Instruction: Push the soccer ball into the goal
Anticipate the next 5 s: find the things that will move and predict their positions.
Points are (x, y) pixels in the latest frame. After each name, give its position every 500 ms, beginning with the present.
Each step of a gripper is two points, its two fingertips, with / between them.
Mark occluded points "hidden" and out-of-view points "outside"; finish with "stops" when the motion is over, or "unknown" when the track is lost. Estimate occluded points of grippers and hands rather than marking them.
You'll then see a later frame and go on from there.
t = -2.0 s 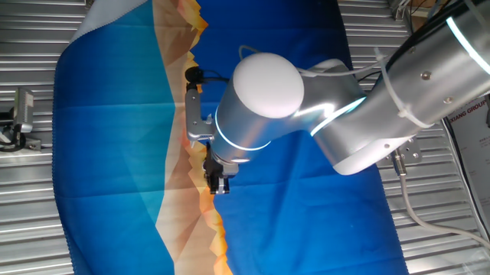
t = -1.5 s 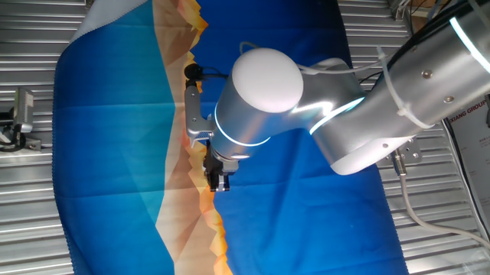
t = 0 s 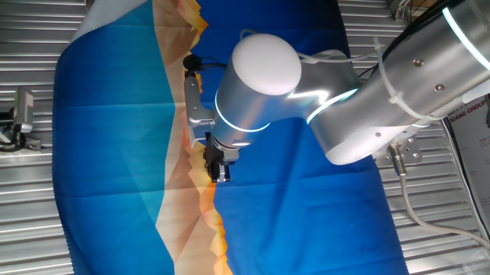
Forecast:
gripper: (209, 169)/(209, 169) (210, 165)/(210, 165) (211, 161)/(211, 161) (211, 157)/(211, 157) (210, 159)/(210, 159) (209, 162)/(209, 162) (210, 162)/(210, 162) (210, 161)/(210, 161) (210, 159)/(210, 159) (211, 155)/(211, 155) (211, 152)/(211, 152)

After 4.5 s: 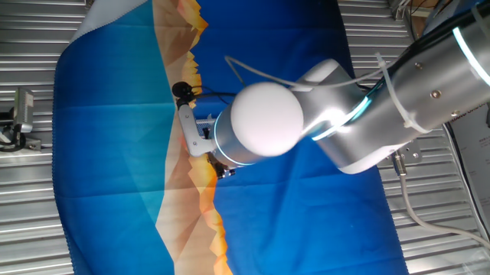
gripper: (211, 155)/(211, 155) (211, 152)/(211, 152) (210, 152)/(210, 152) (207, 151)/(207, 151) (205, 152)/(205, 152) (203, 153)/(203, 153) (203, 149)/(203, 149) (202, 147)/(202, 147) (202, 147)/(202, 147) (204, 152)/(204, 152) (204, 166)/(204, 166)

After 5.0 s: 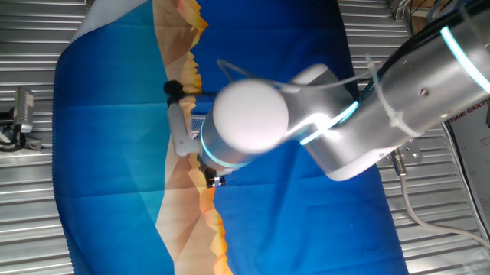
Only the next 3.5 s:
gripper: (204, 166)/(204, 166) (208, 167)/(208, 167) (211, 168)/(211, 168) (217, 170)/(217, 170) (227, 171)/(227, 171) (236, 167)/(236, 167) stops

